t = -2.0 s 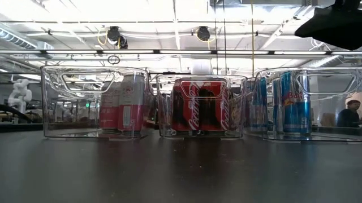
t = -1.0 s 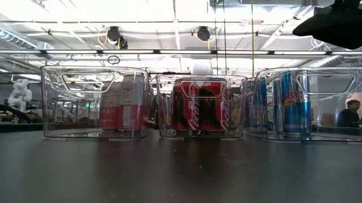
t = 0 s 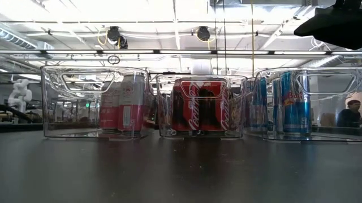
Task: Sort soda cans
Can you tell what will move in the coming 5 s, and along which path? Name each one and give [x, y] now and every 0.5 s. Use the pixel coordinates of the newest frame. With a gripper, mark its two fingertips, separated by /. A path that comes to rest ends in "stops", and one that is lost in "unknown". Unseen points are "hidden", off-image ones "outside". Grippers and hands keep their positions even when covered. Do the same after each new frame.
pink and white soda can: hidden hidden hidden hidden hidden hidden [52, 21] [82, 58] [99, 86] [99, 101] [103, 104]
robot's left gripper: outside outside outside outside outside outside [54, 12]/outside [91, 51]/[103, 43] [98, 88]/[105, 86] [102, 95]/[111, 93] [107, 94]/[119, 91]
robot's right gripper: outside/[295, 35] outside/[283, 40] outside/[280, 41] outside/[280, 41] outside/[280, 41] outside/[280, 41] outside/[288, 39] outside/[283, 41] outside/[278, 43] outside/[272, 44] outside/[272, 44]

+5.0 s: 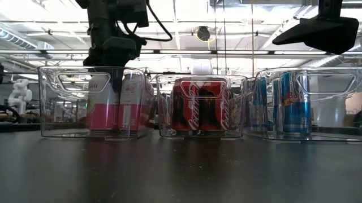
robot's left gripper: [107, 94]/[119, 91] [101, 78]/[115, 71] [86, 41]/[105, 18] outside outside outside outside outside outside outside outside
robot's right gripper: outside/[272, 44] outside/[271, 44] outside/[277, 43] outside/[286, 40] outside/[290, 40] outside/[277, 43] outside/[263, 38] stops

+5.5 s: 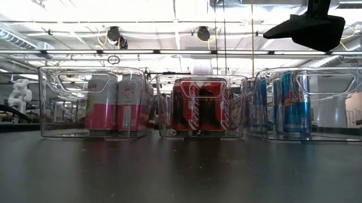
blue and silver Red Bull can: hidden hidden hidden hidden hidden hidden [181, 50] [191, 61] [200, 71] [209, 79] [214, 79]
robot's left gripper: outside outside outside outside [37, 63]/[55, 32] [124, 50]/[144, 16] [168, 41]/[188, 12] [167, 63]/[186, 45] [178, 60]/[202, 36] [186, 62]/[217, 33] [193, 50]/[227, 9]
robot's right gripper: outside/[263, 38] outside/[262, 38] outside/[263, 39] outside/[273, 36] outside/[358, 90] outside outside outside outside outside outside

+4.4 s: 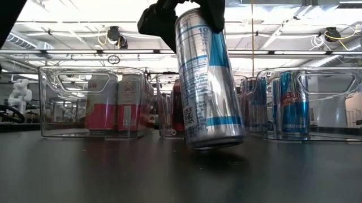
blue and silver Red Bull can: [208, 80] [213, 79] [218, 78] [221, 78] [221, 78] [221, 78] [221, 78] [221, 78] [221, 78] [222, 78] [224, 67]
robot's left gripper: [186, 60]/[216, 31] [189, 56]/[223, 19] [207, 25]/outside [173, 22]/outside outside outside [90, 19]/outside [85, 28]/outside stops
robot's right gripper: outside outside outside outside outside outside outside/[210, 24] outside/[211, 36] [196, 20]/[213, 56] [207, 32]/[222, 65] [207, 46]/[218, 66]

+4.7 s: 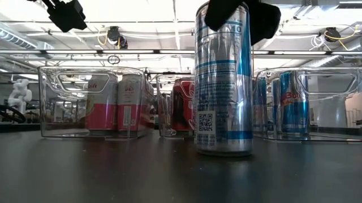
blue and silver Red Bull can: [223, 79] [225, 60] [241, 29] [266, 31] [274, 69] [264, 93] [260, 103] stops
robot's left gripper: [85, 28]/outside [86, 26]/outside [86, 26]/outside [87, 26]/outside [90, 27]/outside [91, 28]/outside [91, 28]/outside [91, 28]/outside [91, 28]/[73, 0] [102, 32]/[92, 15] [106, 44]/[94, 27]
robot's right gripper: [204, 34]/[220, 66] [208, 49]/[216, 65] outside outside/[277, 10] [265, 62]/[272, 67] [252, 86]/[259, 88] [249, 87]/[256, 89] [250, 87]/[255, 88] [249, 85]/[256, 87] [262, 28]/[263, 41] [277, 29]/[280, 42]

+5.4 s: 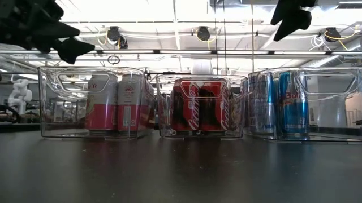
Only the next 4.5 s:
robot's left gripper: [95, 47]/[79, 33] [98, 45]/[84, 33] [99, 55]/[87, 47] stops
robot's right gripper: [271, 25]/[275, 40] [267, 28]/[274, 42] [268, 47]/[275, 53] [267, 53]/[267, 63] [285, 60]/[280, 73] [299, 50]/[284, 66] stops

